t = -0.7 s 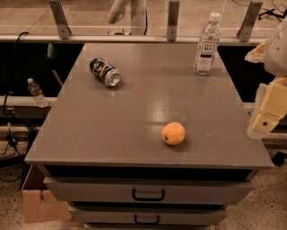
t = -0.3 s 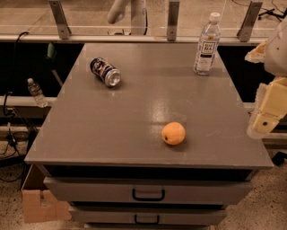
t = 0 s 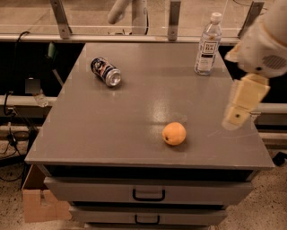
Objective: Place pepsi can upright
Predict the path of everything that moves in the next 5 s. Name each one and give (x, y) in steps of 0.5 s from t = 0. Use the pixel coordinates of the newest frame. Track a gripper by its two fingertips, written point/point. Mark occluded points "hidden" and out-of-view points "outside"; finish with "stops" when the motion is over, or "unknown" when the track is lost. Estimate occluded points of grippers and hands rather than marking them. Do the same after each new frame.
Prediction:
gripper with yellow fingers: (229, 126)/(226, 57) (177, 112)/(181, 55) (149, 103)/(157, 53) (133, 98)/(144, 50) (117, 93)/(131, 48) (102, 84)/(125, 46) (88, 75)/(119, 44) (82, 74)/(123, 50) (78, 74)/(122, 55) (84, 75)/(118, 60) (93, 73)/(114, 61)

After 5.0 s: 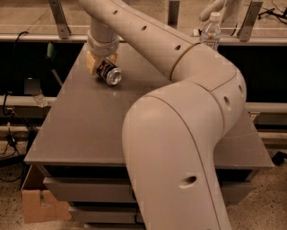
blue pepsi can: (107, 71) (108, 63) (109, 59) (114, 54) (122, 52) (131, 53) (135, 62) (137, 72) (139, 78) (141, 81) (145, 82)
gripper with yellow fingers: (93, 73)/(114, 61) (94, 66)/(116, 53) (91, 62)/(112, 48) (96, 56)/(110, 42) (105, 53)/(115, 38) (115, 54)/(123, 36) (121, 65)/(129, 44) (125, 76)/(135, 54) (128, 82)/(138, 59) (130, 85)/(140, 63) (134, 91)/(146, 60)

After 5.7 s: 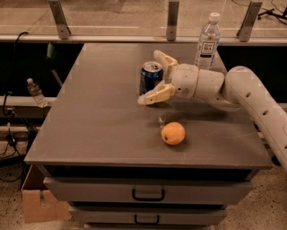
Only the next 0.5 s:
gripper with yellow fingers: (140, 101)/(156, 53) (158, 100)/(180, 51)

